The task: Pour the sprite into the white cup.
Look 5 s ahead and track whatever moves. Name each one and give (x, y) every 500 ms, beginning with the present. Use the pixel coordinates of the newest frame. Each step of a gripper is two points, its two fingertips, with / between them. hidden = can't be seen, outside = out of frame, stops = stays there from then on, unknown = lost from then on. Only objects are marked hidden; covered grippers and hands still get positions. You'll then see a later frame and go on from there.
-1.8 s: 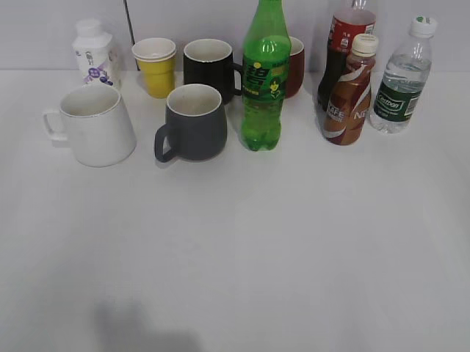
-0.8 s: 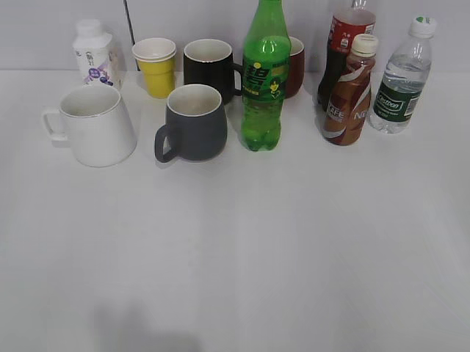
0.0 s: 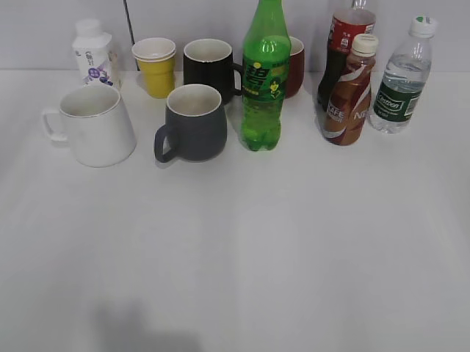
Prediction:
white mug: (95, 125) (95, 125) (95, 125) (95, 125) (94, 124) (93, 122) (97, 123) (76, 106) (50, 79) (47, 75) (57, 86)
robot's left gripper: outside outside outside/(5, 128) (33, 151)/(49, 153) (36, 109)/(52, 111) (48, 112)/(64, 114) (66, 105)/(69, 105) (35, 79)/(39, 80) (2, 46)/(5, 47) (2, 43)/(6, 45) (12, 41)/(16, 42)
robot's right gripper: outside outside outside outside outside outside outside outside outside (292, 100)/(333, 81) (258, 97)/(294, 84)

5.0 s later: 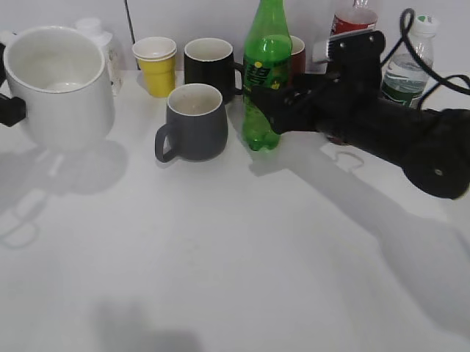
white mug: (59, 88) (89, 108) (116, 128) (149, 153) (146, 151) (145, 158) (145, 164) (145, 167) (145, 169) (146, 165) (119, 121)
green Sprite bottle: (266, 76) (265, 63) (259, 39) (231, 22) (232, 40) (236, 47) (238, 44) (238, 37) (237, 33) (236, 29) (251, 18)
robot's left gripper: (14, 42)/(18, 44) (50, 60)/(53, 62) (84, 78)/(87, 80) (119, 104)/(122, 106) (113, 108)/(116, 110) (111, 117)/(114, 118) (112, 119)/(115, 121) (112, 122)/(115, 124) (112, 123)/(115, 125) (112, 122)/(115, 124) (98, 90)/(101, 92)
robot's right gripper: (256, 94)/(291, 83) (243, 87)/(265, 80) (251, 52)/(271, 35) (239, 52)/(248, 16) (253, 49)/(253, 11) (255, 48)/(250, 11) (258, 41)/(253, 3) (258, 32)/outside (258, 31)/outside (259, 30)/outside (245, 51)/(263, 22)

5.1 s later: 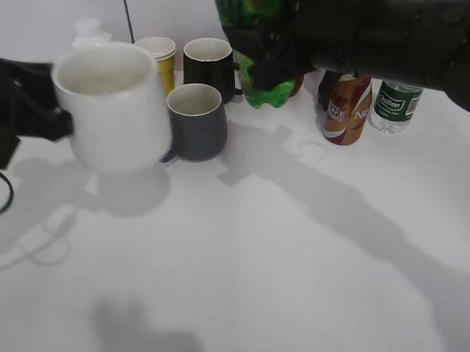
white mug: (111, 109) (60, 87) (90, 120) (96, 132) stops
green Sprite bottle: (255, 15) (267, 55) (267, 60) (267, 60) (285, 63) (288, 77) (288, 81) stops
robot's left gripper: (73, 71)/(76, 72) (16, 68)/(19, 69) (52, 106)/(55, 106) (55, 113)/(67, 115) (36, 130)/(52, 131) (7, 136)/(25, 138) (7, 123)/(25, 126) (1, 110)/(20, 115) outside stops
robot's right gripper: (239, 34)/(264, 13) (249, 73)/(273, 61) (249, 76)/(273, 65) (248, 75)/(272, 64) (255, 73)/(280, 63) (270, 98)/(291, 89) (265, 104)/(289, 95) (267, 76)/(302, 63) outside outside outside

